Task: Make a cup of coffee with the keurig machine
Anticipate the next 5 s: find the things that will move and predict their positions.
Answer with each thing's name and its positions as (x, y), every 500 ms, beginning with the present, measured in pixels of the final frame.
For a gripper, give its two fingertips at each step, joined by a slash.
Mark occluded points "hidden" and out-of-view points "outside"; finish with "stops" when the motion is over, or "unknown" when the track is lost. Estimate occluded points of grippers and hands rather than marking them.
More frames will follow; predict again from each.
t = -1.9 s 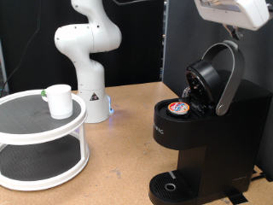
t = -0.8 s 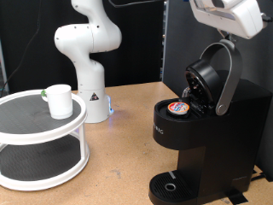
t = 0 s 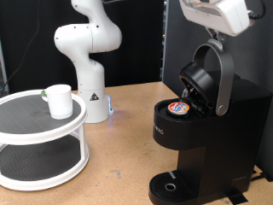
black coffee maker lid with silver handle: (208, 79) (202, 83) (198, 86) (196, 88) (194, 90) (192, 96) (190, 100) (190, 103) (191, 103) (195, 95) (211, 81)
robot gripper: (221, 44)/(218, 43) (205, 49)/(203, 48) (193, 54)/(190, 53) (185, 59)/(182, 57) (177, 64)/(175, 62) (165, 79)/(163, 77) (156, 95)/(154, 93) (148, 111)/(147, 108) (151, 118)/(149, 116) (157, 90)/(156, 88) (164, 67)/(162, 65)

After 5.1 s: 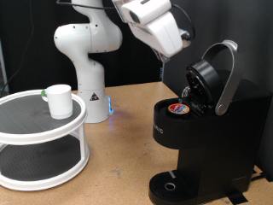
black coffee maker lid with silver handle: (214, 79) (214, 79) (214, 79) (214, 79) (213, 78) (207, 81) (200, 84) (194, 91) (191, 98) (190, 101) (189, 102)
robot gripper: (165, 62)/(163, 60) (202, 37)/(200, 36) (231, 29)/(228, 28) (238, 36)/(235, 35) (232, 42)/(230, 40) (216, 46)/(213, 45) (197, 52)/(195, 50) (179, 65)/(177, 63) (167, 83)/(166, 81) (160, 94)/(158, 92) (156, 100)/(154, 97)

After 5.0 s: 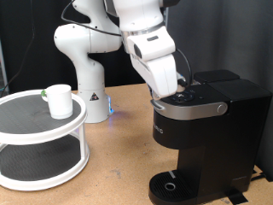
robot gripper: (156, 100)/(154, 97) (156, 103)/(154, 100) (152, 88)/(150, 86) (147, 79)/(145, 78) (121, 78)/(120, 76) (108, 78)/(107, 76) (87, 72)/(87, 70) (72, 63)/(72, 61) (61, 55)/(61, 53) (55, 46)/(55, 45) (46, 42)/(47, 41)

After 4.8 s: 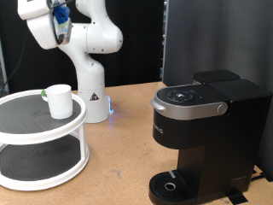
robot gripper: (54, 47)/(55, 45) (35, 36)/(36, 35) (25, 40)/(26, 38) (20, 41)/(21, 39) (25, 36)/(28, 28) (30, 36)/(36, 20) (32, 40)/(37, 23) (33, 44)/(38, 27) (33, 54)/(39, 39) (33, 65)/(39, 50) (33, 75)/(39, 61)

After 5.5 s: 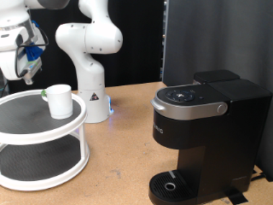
white mug: (59, 102) (59, 102) (59, 102) (59, 102) (59, 102) (59, 102) (59, 102) (59, 102) (59, 101) (62, 100) (65, 96)
robot gripper: (30, 84)/(41, 69) (33, 87)/(45, 71) (36, 90)/(49, 73) (37, 93)/(50, 76) (39, 99)/(52, 82) (40, 101)/(55, 85) (42, 102)/(57, 86) (44, 103)/(59, 86) (45, 103)/(58, 88) (48, 100)/(55, 91) (51, 95)/(52, 93)

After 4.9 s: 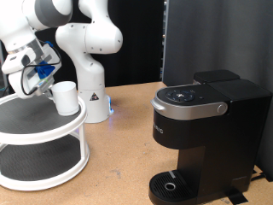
white mug: (65, 98) (66, 88) (65, 70) (66, 64) (84, 61) (103, 67) (108, 73) (111, 84) (113, 99) (117, 119) (116, 132)
robot gripper: (50, 97)/(52, 94) (51, 87)/(53, 85) (49, 69)/(51, 67) (51, 63)/(53, 61) (68, 60)/(70, 57) (85, 64)/(87, 62) (91, 70)/(93, 67) (94, 80)/(96, 78) (97, 94)/(100, 92) (102, 114)/(104, 111) (102, 127)/(104, 125)

